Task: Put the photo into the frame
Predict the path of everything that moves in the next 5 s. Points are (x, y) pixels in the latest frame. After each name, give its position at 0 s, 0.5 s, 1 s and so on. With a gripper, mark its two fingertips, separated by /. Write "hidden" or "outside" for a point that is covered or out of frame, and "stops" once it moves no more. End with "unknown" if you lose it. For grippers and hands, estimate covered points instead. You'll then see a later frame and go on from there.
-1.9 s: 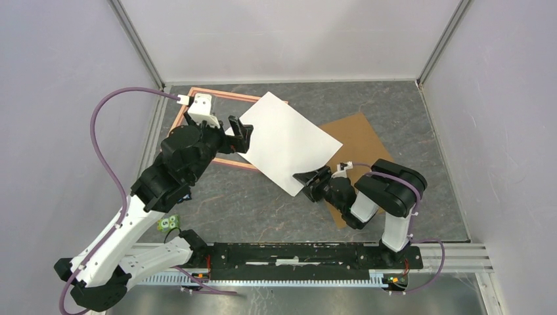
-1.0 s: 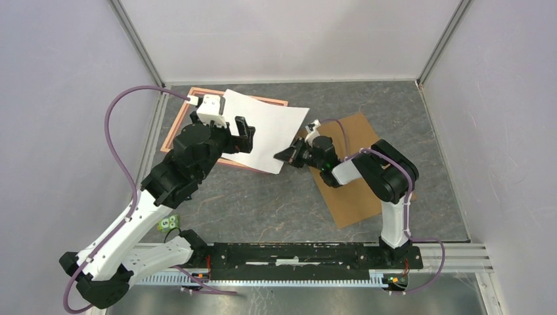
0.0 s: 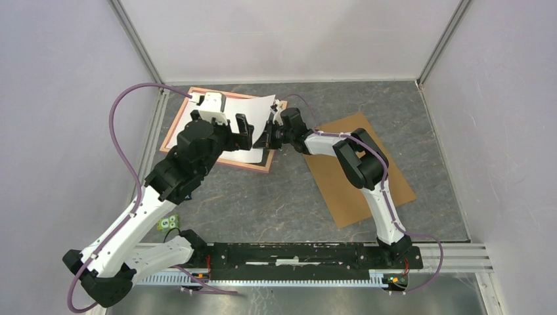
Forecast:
brown backing board: (352, 168) (352, 168) (352, 168) (352, 168) (352, 168) (353, 167) (354, 165) (356, 158) (359, 152) (366, 148) (355, 150)
robot's left gripper: (224, 123)/(252, 125) (223, 122)/(251, 124) (224, 123)/(251, 125) (247, 128)/(271, 133) (300, 177)/(319, 175) (308, 186)/(327, 178) (318, 176)/(333, 166) (320, 162)/(332, 152) (330, 151)/(337, 141) (339, 145)/(343, 136) (327, 149)/(331, 140)
robot's right gripper: (254, 146)/(254, 146) (254, 150)/(261, 150) (286, 154)/(303, 147) (325, 158)/(347, 152) (379, 157)/(402, 163) (377, 155)/(397, 160) (373, 150)/(391, 152) (371, 148)/(389, 150) (364, 144)/(379, 145) (362, 139)/(376, 140) (346, 143)/(358, 142)

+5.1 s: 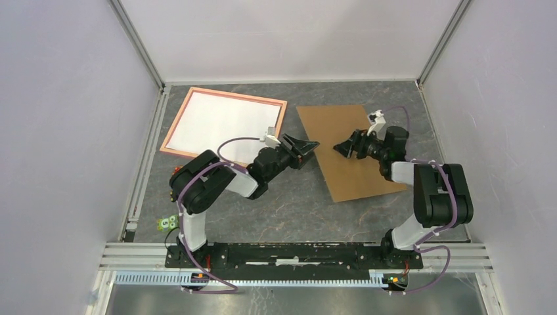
brown backing board: (351, 151) (321, 159) (321, 159) (321, 159) (321, 156) (320, 150) (297, 144) (276, 138) (268, 135) (266, 132) (285, 129)
robot's left gripper: (315, 151)/(319, 142) (278, 145)/(279, 136) (264, 154)/(275, 146) (278, 189)/(292, 180) (294, 179)/(300, 171) (298, 161)/(298, 161) (269, 149)/(269, 149) (258, 146)/(258, 146) (251, 144)/(252, 144) (248, 140)/(249, 140) (237, 125)/(251, 113)
robot's right gripper: (333, 148)/(345, 145) (304, 159)/(314, 156) (322, 152)/(336, 148) (349, 162)/(366, 164) (346, 158)/(361, 158) (345, 161)/(362, 160) (313, 167)/(330, 145) (280, 197)/(287, 173) (283, 176)/(290, 163) (290, 169)/(291, 167) (307, 163)/(307, 163)

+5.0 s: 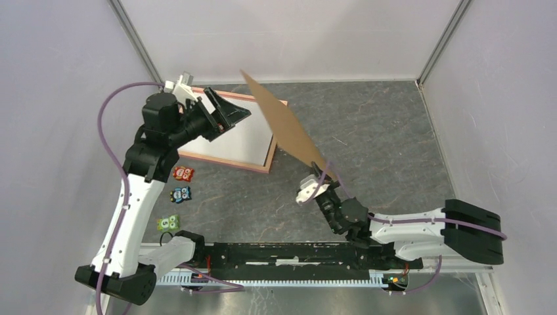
white photo sheet: (226, 127) (226, 127) (226, 127) (227, 127) (239, 134) (257, 144) (262, 148) stops
wooden picture frame: (226, 127) (226, 127) (226, 127) (227, 127) (240, 134) (258, 144) (263, 148) stops
brown backing board: (287, 129) (326, 115) (339, 117) (353, 122) (363, 127) (373, 127) (351, 120) (294, 117) (274, 127) (266, 135) (265, 138)
robot's left gripper: (234, 122)/(249, 112) (220, 153)/(237, 136) (254, 151)/(269, 144) (269, 148)/(286, 144) (282, 154)/(299, 152) (308, 172)/(327, 173) (271, 130)/(296, 134) (216, 110)/(245, 114) (219, 122)/(248, 127) stops
robot's right gripper: (310, 161)/(310, 161) (340, 149)/(340, 149) (351, 149)/(351, 149) (368, 152)/(368, 152) (382, 155)/(382, 155) (399, 146)/(399, 146) (365, 105)/(365, 105) (323, 112)/(323, 112) (304, 121)/(304, 121) (305, 128)/(305, 128) (301, 134)/(301, 134)

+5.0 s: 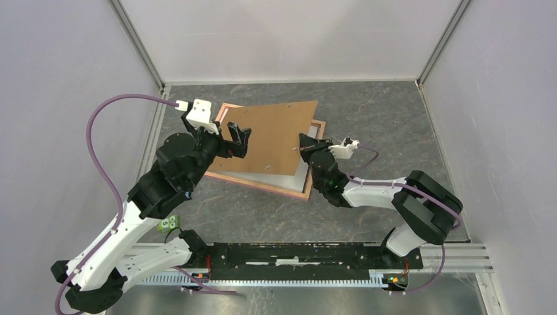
wooden picture frame: (263, 148) (259, 148) (259, 148) (259, 148) (259, 148) (259, 148) (259, 148) (274, 151) (285, 153) stops
brown backing board: (265, 138) (261, 139) (261, 145) (259, 148) (259, 148) (259, 148) (259, 148) (274, 151) (285, 153) stops
robot's left gripper: (221, 122)/(249, 127) (220, 122)/(249, 128) (222, 122)/(251, 129) (230, 122)/(258, 129) (235, 124)/(261, 129) (207, 130)/(227, 120) (196, 143)/(210, 129) (214, 147)/(225, 131) (226, 150)/(234, 133) stops
robot's right gripper: (301, 134)/(301, 134) (299, 135)/(299, 135) (289, 140)/(302, 150) (295, 140)/(318, 139) (311, 157)/(330, 158) (303, 157)/(320, 157) (308, 158)/(324, 158) (318, 156)/(330, 156) (323, 160)/(335, 160) (326, 159)/(337, 159) (326, 156)/(338, 156)

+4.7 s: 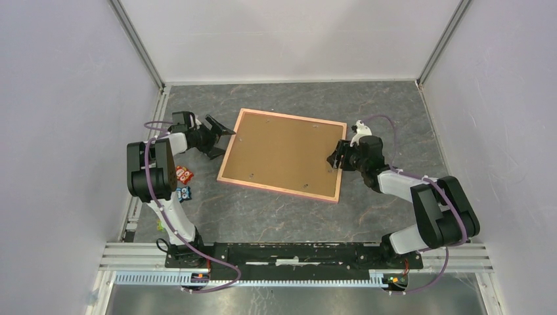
robot's left gripper: (226, 150)/(234, 133) (224, 150)/(232, 133) (222, 148)/(231, 131) (227, 150)/(236, 134) (223, 151)/(235, 135) (224, 132)/(241, 119) (224, 135)/(240, 127) (226, 154)/(240, 152) (222, 160)/(230, 159) stops
robot's right gripper: (328, 158)/(340, 159) (323, 153)/(333, 153) (319, 152)/(331, 150) (318, 153)/(335, 149) (329, 147)/(350, 143) (329, 165)/(350, 161) (331, 173)/(352, 169) (337, 168)/(359, 163) (336, 169)/(358, 164) (336, 165)/(354, 162) (334, 168)/(348, 165)

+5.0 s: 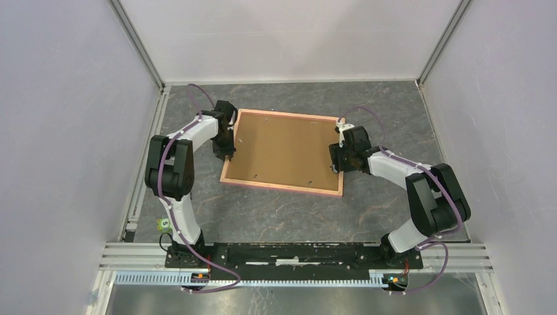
robot's left gripper: (225, 160)/(229, 159) (225, 160)/(229, 159) (225, 160)/(229, 159) (225, 160)/(229, 159) (225, 160)/(229, 159) (225, 160)/(229, 159) (225, 160)/(229, 159) (225, 160)/(229, 159) (225, 159)/(228, 159) (224, 170)/(228, 170) (254, 210)/(258, 210)
robot's right gripper: (334, 168)/(347, 165) (334, 163)/(346, 162) (333, 161)/(347, 161) (330, 156)/(346, 160) (331, 159)/(345, 162) (333, 160)/(342, 162) (334, 162)/(342, 161) (336, 158)/(341, 156) (327, 161)/(341, 156) (320, 157)/(337, 153) (314, 134)/(332, 131)

